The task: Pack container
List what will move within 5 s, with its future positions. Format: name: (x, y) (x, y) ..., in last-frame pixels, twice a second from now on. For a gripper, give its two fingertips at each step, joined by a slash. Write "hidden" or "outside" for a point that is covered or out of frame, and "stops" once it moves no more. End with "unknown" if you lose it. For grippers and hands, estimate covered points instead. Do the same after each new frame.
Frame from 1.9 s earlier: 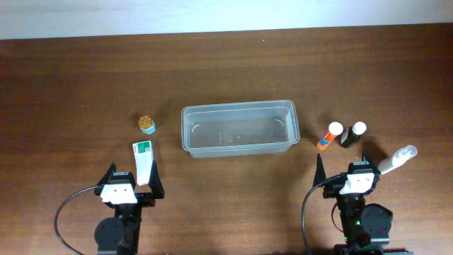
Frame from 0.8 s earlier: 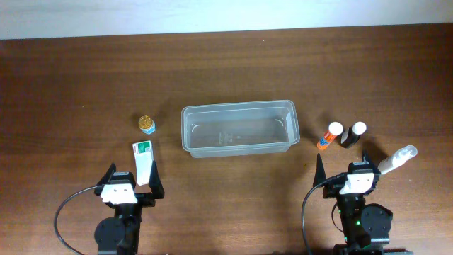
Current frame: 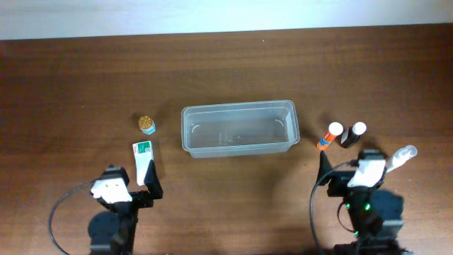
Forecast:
orange tube with white cap: (329, 136) (329, 136) (329, 136) (329, 136) (329, 130) (320, 108) (285, 115) stops
robot's left gripper: (115, 166)/(151, 162) (114, 158)/(151, 150) (118, 155)/(154, 147) stops
robot's right gripper: (323, 153)/(360, 152) (323, 135)/(361, 136) (311, 133)/(345, 135) (318, 134)/(335, 135) (327, 134)/(333, 135) (316, 98)/(320, 97) (285, 113)/(288, 112) (277, 115)/(284, 114) (276, 119)/(288, 116) (306, 82)/(330, 82) (349, 123)/(370, 132)

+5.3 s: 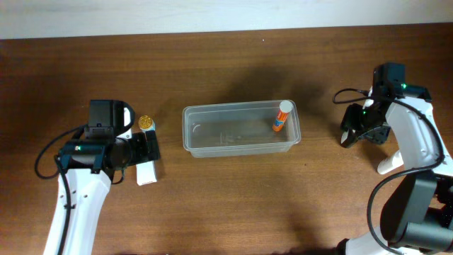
dark bottle with white cap: (352, 135) (352, 135) (354, 132) (336, 124) (295, 128) (288, 133) stops
white bottle with clear cap: (396, 160) (396, 160) (396, 160) (396, 160) hidden (396, 160) (396, 160) (396, 160) (396, 160) (396, 160) (373, 151)
robot's right gripper: (344, 129)/(364, 137) (349, 127)/(360, 132) (351, 132)/(358, 135) (336, 123)/(344, 124) (291, 122)/(298, 122) (284, 130)/(291, 129) (282, 132)/(294, 131) (362, 98)/(386, 107) (390, 143)/(411, 157) (393, 146)/(412, 160) (395, 151)/(403, 156)

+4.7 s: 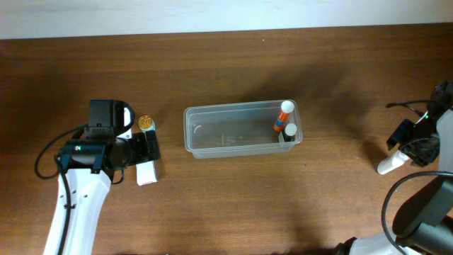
white bottle with clear cap: (396, 160) (357, 145) (317, 129) (284, 121) (281, 128) (279, 133) stops
robot's left gripper: (118, 154)/(154, 146) (118, 154)/(154, 146) (118, 154)/(154, 146) (118, 154)/(154, 146) (118, 155)/(154, 147) (118, 154)/(154, 146) (118, 154)/(154, 146) (121, 120)/(155, 112) (135, 130)/(162, 124) (141, 121)/(151, 118) (215, 108)/(228, 111)
robot's right gripper: (390, 149)/(407, 160) (395, 152)/(400, 155) (357, 121)/(363, 123) (283, 125)/(289, 123) (277, 128)/(283, 127) (275, 136)/(287, 134) (281, 115)/(302, 112) (352, 120)/(379, 128) (348, 123)/(374, 131) stops

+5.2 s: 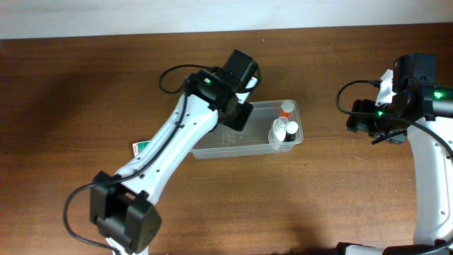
white and green box: (144, 163) (144, 163) (144, 163) (144, 163) (144, 163) (144, 163) (144, 163) (144, 163) (152, 146) (167, 115) (187, 111)
robot's left gripper: (228, 114)/(240, 120) (241, 132)/(251, 139) (247, 130)/(257, 136) (252, 135)/(263, 138) (247, 135)/(265, 138) (207, 108)/(232, 113) (111, 124)/(140, 115) (133, 169)/(160, 159) (144, 169)/(157, 165) (142, 147)/(154, 143) (208, 116)/(216, 122)

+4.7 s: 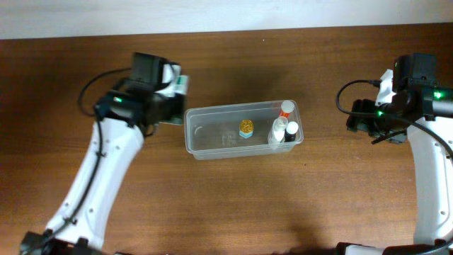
white and green box: (174, 100) (198, 121) (217, 138) stops
robot's left gripper: (170, 105)/(180, 106) (211, 128)/(218, 134) (205, 133)/(220, 146) (134, 97)/(173, 96) (109, 115)/(150, 106) (99, 182)/(142, 175) (101, 202)/(144, 196) (101, 202)/(144, 196) (101, 202)/(144, 196) (101, 202)/(143, 196) (102, 177)/(140, 167)
robot's right gripper: (348, 123)/(374, 130) (348, 123)/(374, 130) (348, 123)/(374, 130) (322, 106)/(358, 107) (328, 112)/(369, 112) (329, 170)/(369, 170) (332, 168)/(372, 169) (323, 154)/(361, 153) stops

